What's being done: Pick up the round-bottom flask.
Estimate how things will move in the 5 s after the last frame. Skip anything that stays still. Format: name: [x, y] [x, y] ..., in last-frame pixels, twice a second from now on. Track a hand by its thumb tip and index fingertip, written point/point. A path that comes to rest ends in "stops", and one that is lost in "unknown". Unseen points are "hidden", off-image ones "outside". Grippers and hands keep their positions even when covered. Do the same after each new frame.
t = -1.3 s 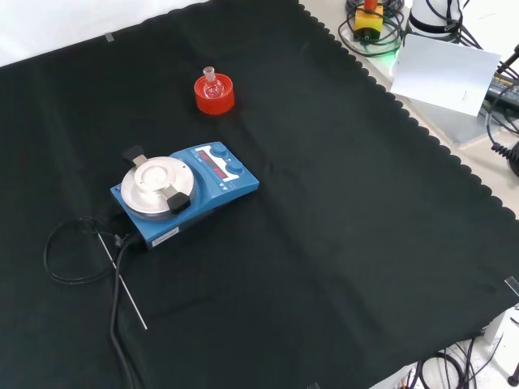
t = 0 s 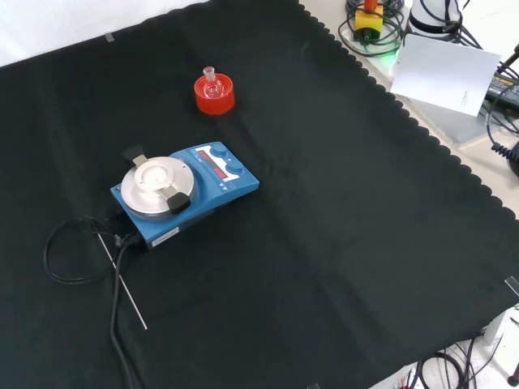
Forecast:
five-fingered robot hand: outside outside [230, 34]/[197, 28] [228, 45]/[195, 38] [222, 55]/[190, 50] [218, 64]/[188, 60] [217, 75]/[188, 70] [218, 75]/[193, 71] [218, 76]/[195, 74] stops

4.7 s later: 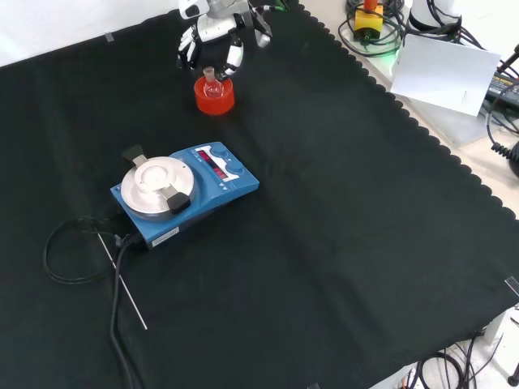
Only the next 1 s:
glass round-bottom flask: [212, 85] [212, 85] [209, 75]

